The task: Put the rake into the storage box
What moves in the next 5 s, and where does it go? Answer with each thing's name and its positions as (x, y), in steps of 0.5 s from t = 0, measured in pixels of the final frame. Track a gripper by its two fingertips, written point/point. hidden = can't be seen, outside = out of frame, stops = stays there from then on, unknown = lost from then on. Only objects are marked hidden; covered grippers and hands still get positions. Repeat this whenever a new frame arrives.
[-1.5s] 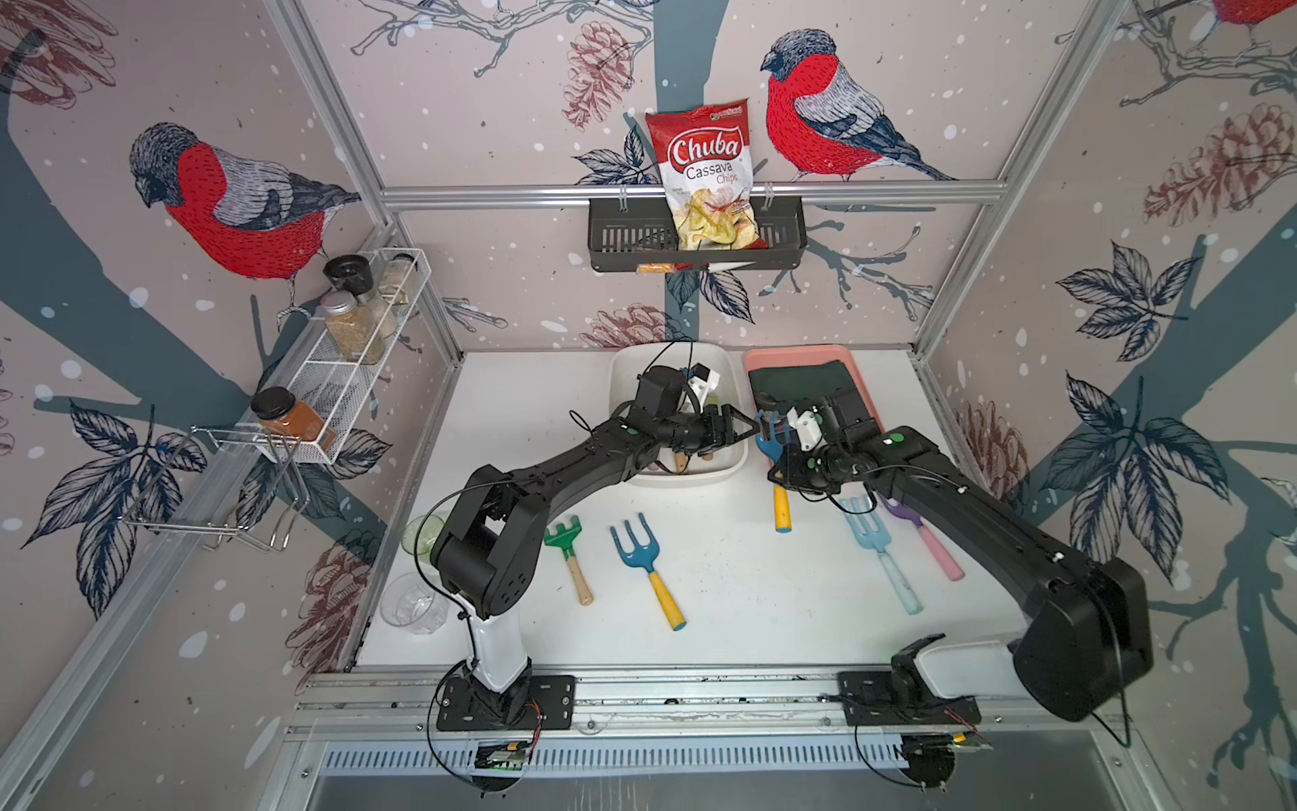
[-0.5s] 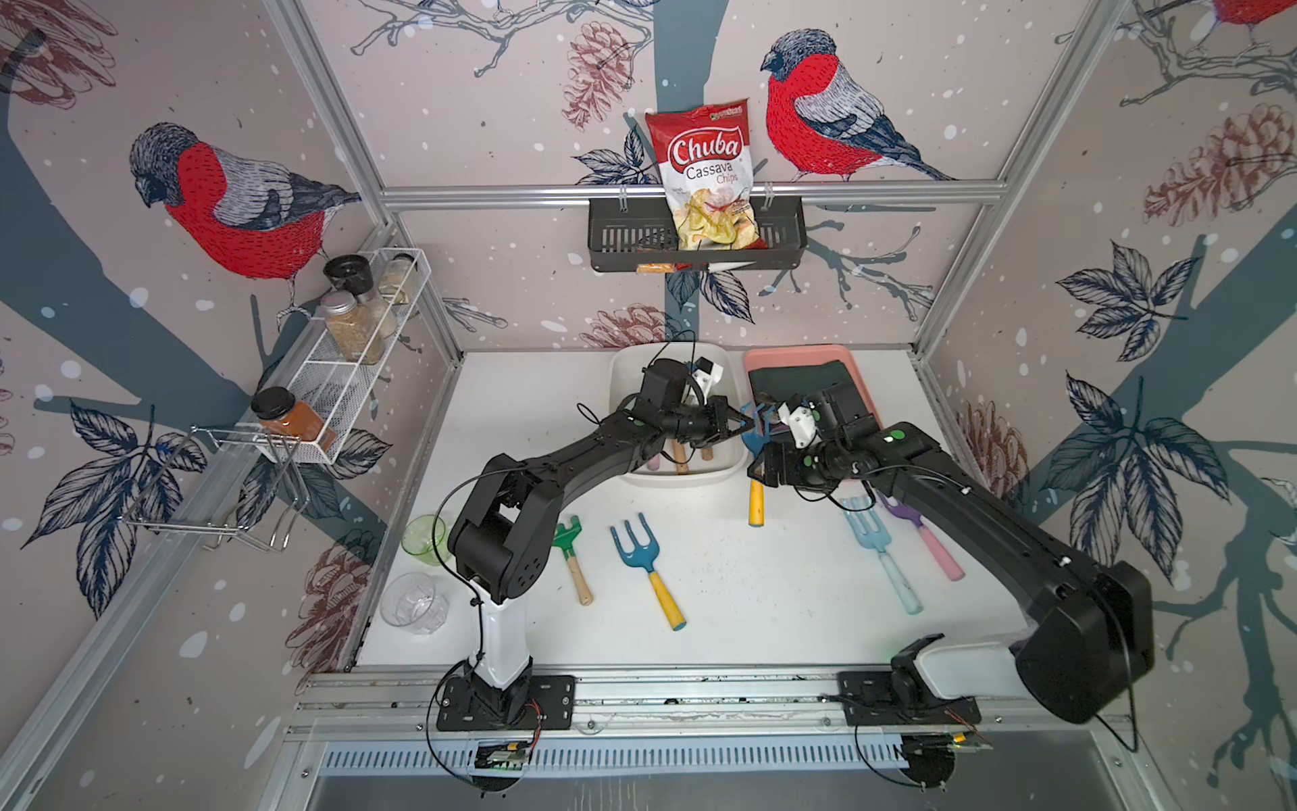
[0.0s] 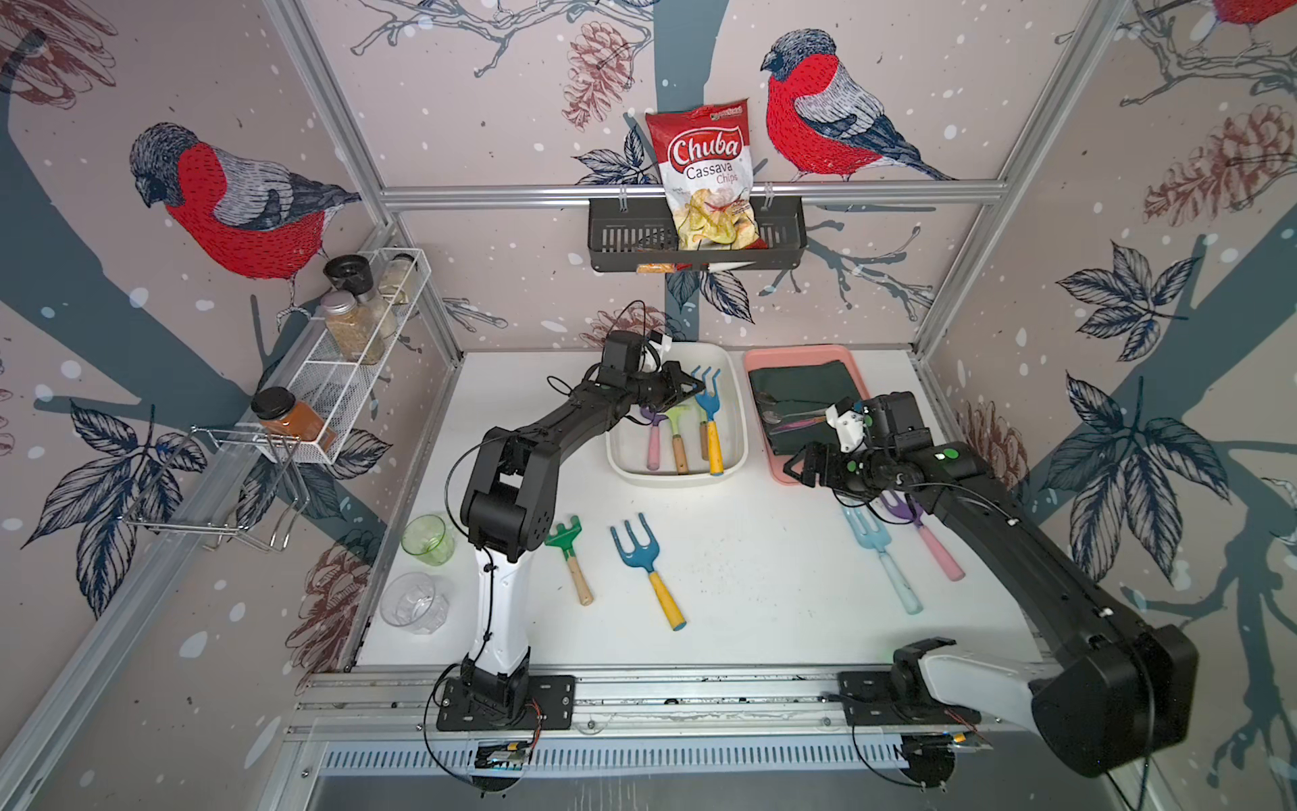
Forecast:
light blue rake: (882, 554) (882, 554) (882, 554) (882, 554) (882, 554) (882, 554) (873, 556) (859, 555) (841, 550) (821, 528) (790, 478)
robot's left gripper: (702, 386)/(704, 385) (693, 384)/(694, 383) (684, 392)/(686, 391) (681, 400)/(689, 393) (669, 404)/(689, 387) (662, 402)/(683, 385) (661, 403)/(683, 386) (667, 390)/(687, 373) (667, 396)/(687, 379) (681, 401)/(702, 385) (725, 419)/(747, 404)
robot's right gripper: (785, 468)/(821, 479) (786, 471)/(822, 483) (784, 473)/(818, 485) (786, 470)/(821, 482) (812, 481)/(854, 496) (858, 499)/(905, 529) (854, 528)/(898, 564) (831, 542)/(867, 571) (826, 562)/(845, 572) (814, 562)/(825, 566) (785, 493)/(795, 496)

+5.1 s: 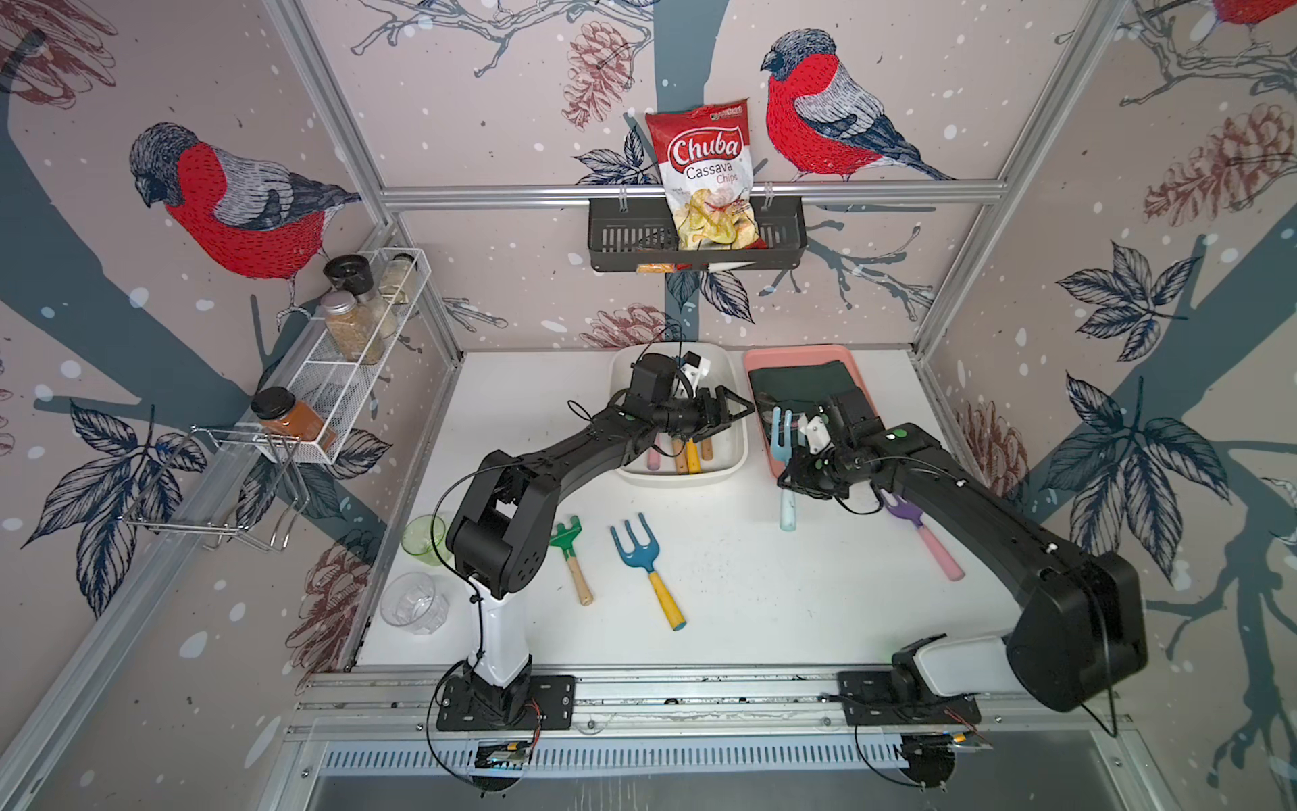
light blue rake: (784, 468) (767, 451) (750, 434) (730, 416) (715, 409) (715, 414) stops
robot's left gripper: (732, 423)/(753, 409) (752, 427)/(762, 420) (762, 418)/(763, 418) (716, 380)/(717, 379) (711, 381)/(712, 381) (709, 390)/(710, 389) (710, 392)/(711, 391) (710, 394)/(714, 392) (701, 398)/(720, 386) stops
robot's right gripper: (779, 482)/(788, 485) (758, 466)/(767, 468) (750, 462)/(779, 468) (792, 446)/(827, 461) (802, 450)/(836, 465) (804, 453)/(838, 469) (807, 455)/(842, 471) (810, 457)/(844, 473) (828, 466)/(869, 485) (902, 493)/(948, 529) (919, 508)/(957, 552)

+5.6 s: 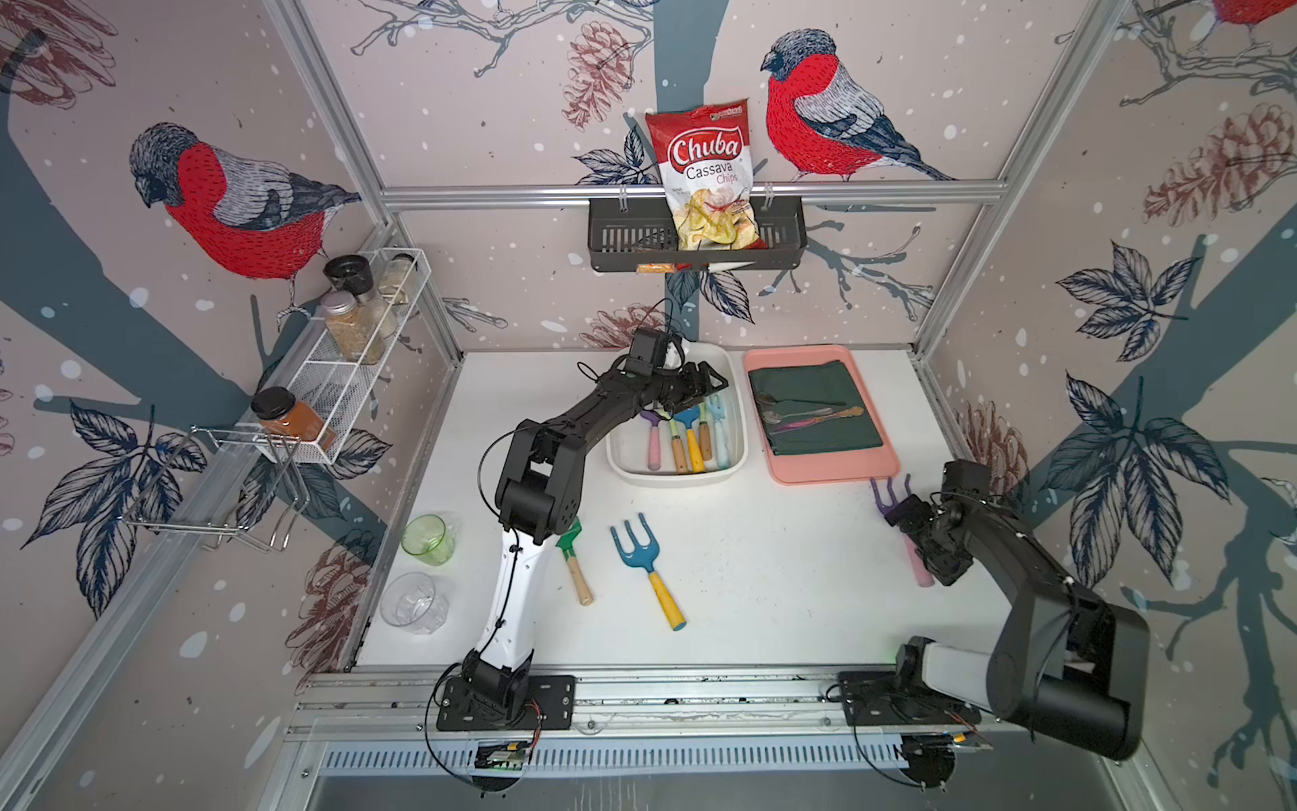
purple rake with pink handle: (904, 529) (889, 528) (887, 532) (873, 507) (820, 455) (741, 431) (731, 420) (725, 409) stops
robot's right gripper: (893, 524)/(930, 566) (864, 541)/(898, 575) (873, 559)/(887, 571) (869, 544)/(881, 555) (789, 471)/(803, 475) (735, 465)/(748, 465) (727, 450)/(739, 450) (720, 447)/(757, 449) (759, 446)/(800, 455) (770, 453)/(808, 464) (770, 457)/(807, 468)

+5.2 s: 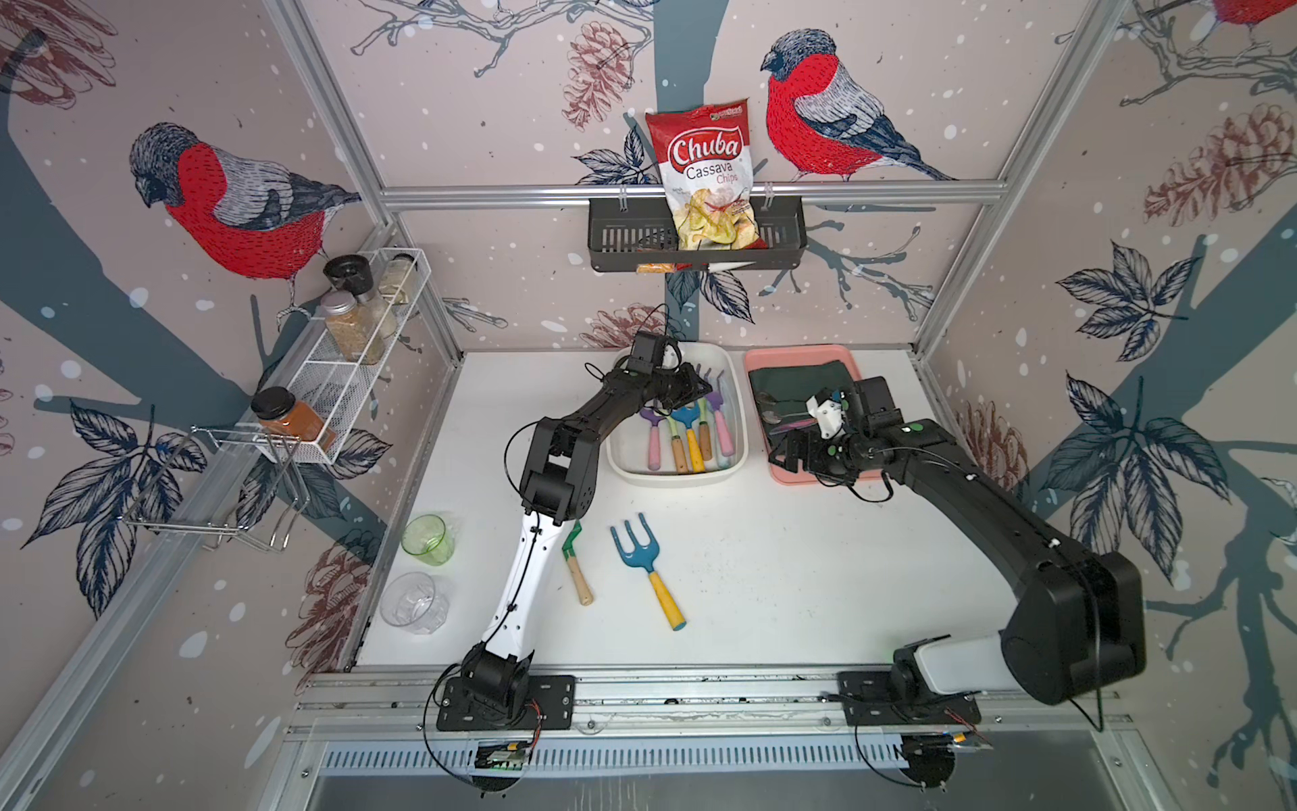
blue rake with yellow handle: (648, 570) (648, 570) (648, 570) (648, 570) (645, 570) (642, 531) (641, 485) (642, 454) (645, 444) (651, 414) (645, 409)
robot's left gripper: (708, 391)/(712, 388) (705, 390)/(723, 379) (693, 388)/(716, 374) (640, 407)/(664, 390) (603, 443)/(628, 427) (596, 446)/(621, 430) (601, 446)/(621, 429) (628, 438)/(637, 431) (634, 426)/(636, 424) (639, 388)/(640, 386) (636, 380)/(638, 379)
robot's right gripper: (771, 458)/(808, 469) (770, 467)/(808, 477) (721, 512)/(762, 509) (656, 588)/(694, 568) (660, 612)/(673, 603) (650, 583)/(662, 576) (653, 514)/(666, 511) (646, 494)/(658, 490) (647, 495)/(665, 490) (692, 469)/(735, 468) (728, 463)/(769, 468)

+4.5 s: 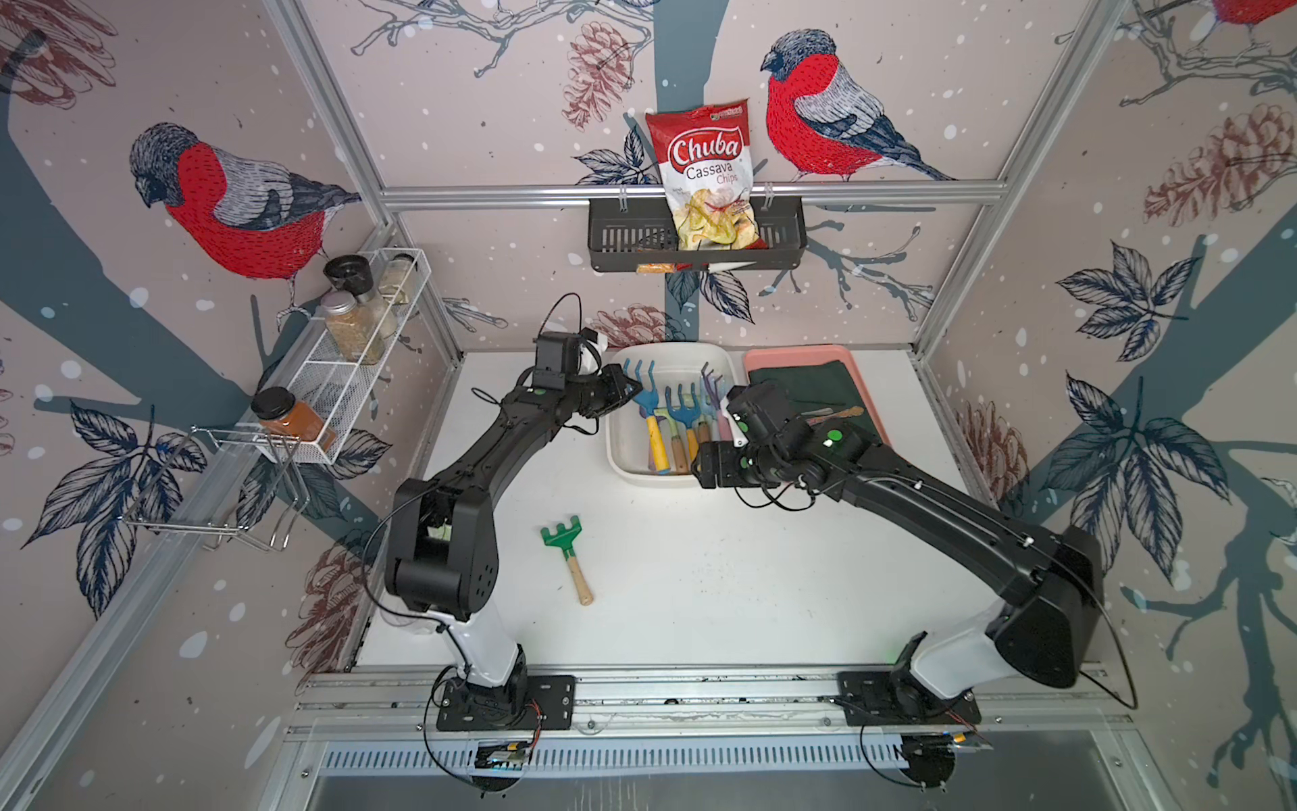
green rake with wooden handle: (571, 558) (571, 558) (571, 558) (571, 558) (571, 558) (571, 558) (571, 558) hidden hidden (594, 515) (640, 448)
robot's left gripper: (639, 388)/(640, 387) (636, 380)/(638, 379) (635, 392)/(637, 392) (636, 397)/(638, 396) (628, 396)/(649, 391) (614, 394)/(643, 386) (576, 417)/(605, 403) (540, 444)/(569, 426) (544, 448)/(572, 430) (545, 428)/(572, 410) (589, 410)/(610, 396)
robot's right gripper: (692, 469)/(735, 468) (728, 463)/(769, 468) (729, 467)/(769, 473) (729, 472)/(768, 478) (729, 474)/(767, 479) (710, 492)/(749, 493) (616, 540)/(656, 525) (570, 595)/(597, 575) (584, 591)/(595, 583) (604, 545)/(614, 540) (639, 486)/(650, 484)

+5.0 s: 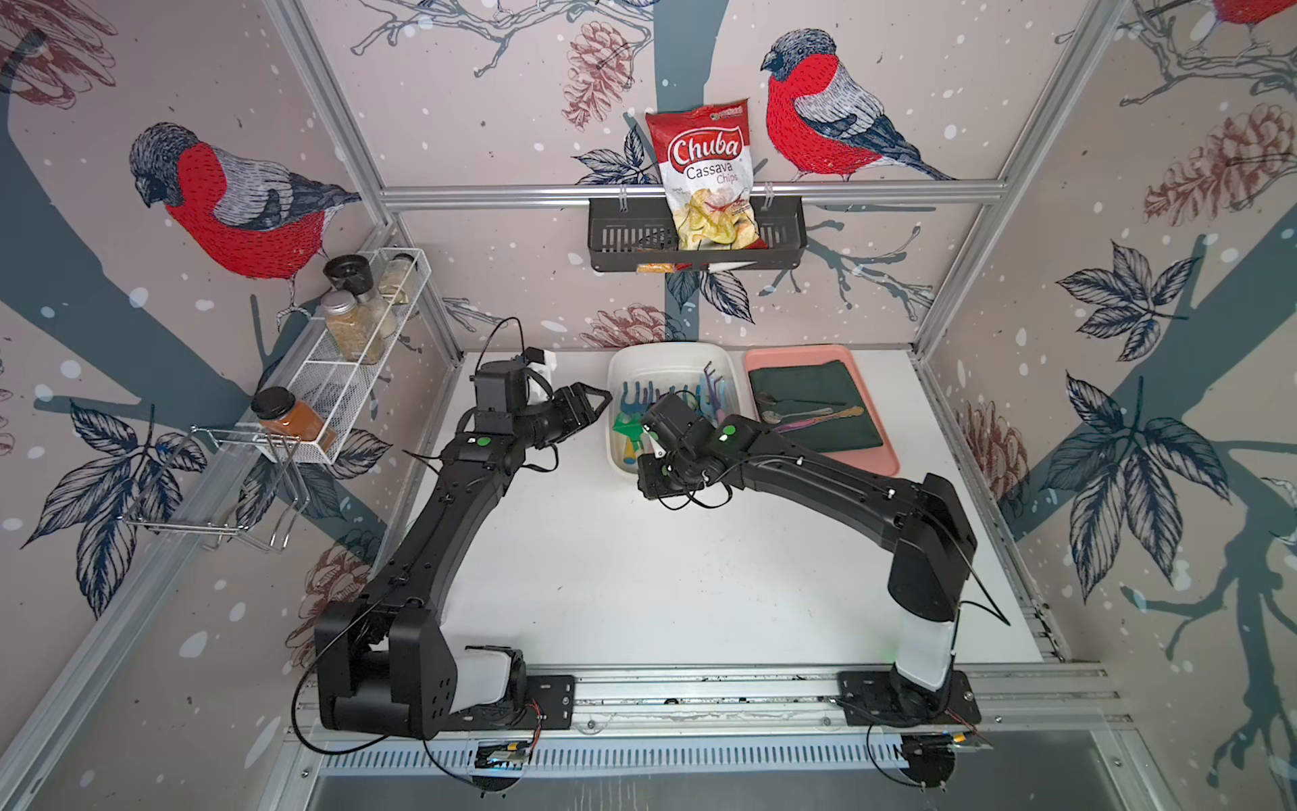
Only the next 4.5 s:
green rake with wooden handle: (640, 448) (644, 428) (648, 422) (651, 422) (651, 418) (653, 420) (651, 424) (651, 424) (644, 426) (636, 422)
robot's left gripper: (589, 410)/(610, 396) (631, 418)/(644, 411) (634, 417)/(645, 410) (647, 404)/(649, 403) (651, 394)/(652, 393) (645, 401)/(647, 400) (647, 394)/(649, 394) (646, 398)/(649, 396) (636, 393)/(656, 385) (612, 377)/(650, 362)
robot's right gripper: (639, 486)/(650, 484) (642, 467)/(652, 467) (642, 462)/(653, 462) (640, 463)/(653, 463) (688, 454)/(719, 458) (727, 454)/(758, 463) (728, 453)/(758, 462) (729, 456)/(759, 464) (733, 457)/(763, 466) (749, 439)/(791, 454)

